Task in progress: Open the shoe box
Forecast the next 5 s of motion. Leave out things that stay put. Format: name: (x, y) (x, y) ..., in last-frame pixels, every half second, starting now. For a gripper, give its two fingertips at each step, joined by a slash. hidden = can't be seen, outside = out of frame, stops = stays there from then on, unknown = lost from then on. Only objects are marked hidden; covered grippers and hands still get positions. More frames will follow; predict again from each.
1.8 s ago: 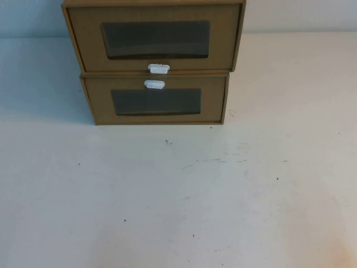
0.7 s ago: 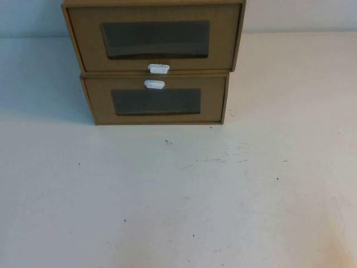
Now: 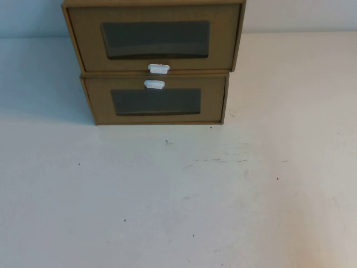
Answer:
brown cardboard shoe box drawer: (156, 39) (156, 39) (156, 39) (156, 39) (156, 39) (156, 39) (160, 46) (161, 47) stops
right gripper: outside outside outside outside (237, 47)/(213, 100) (202, 73)/(190, 113) (166, 88)/(163, 114) (160, 85)/(157, 108) (158, 76)/(156, 95) (158, 74)/(158, 84) (157, 78)/(157, 86)

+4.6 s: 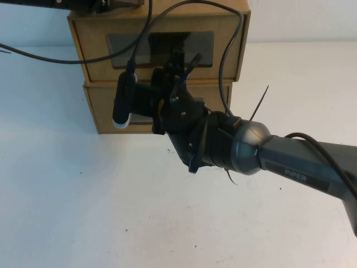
brown cardboard shoe box drawer: (161, 47) (160, 50) (160, 53) (156, 64) (150, 82) (144, 99) (141, 101) stops
right gripper: (158, 74)/(158, 83) (157, 79)/(156, 87) (155, 83)/(155, 91) (150, 106)/(150, 112) (143, 139)/(142, 146) (136, 173)/(135, 180) (122, 168)/(121, 192) (103, 148)/(98, 196) (86, 122)/(75, 193) outside outside

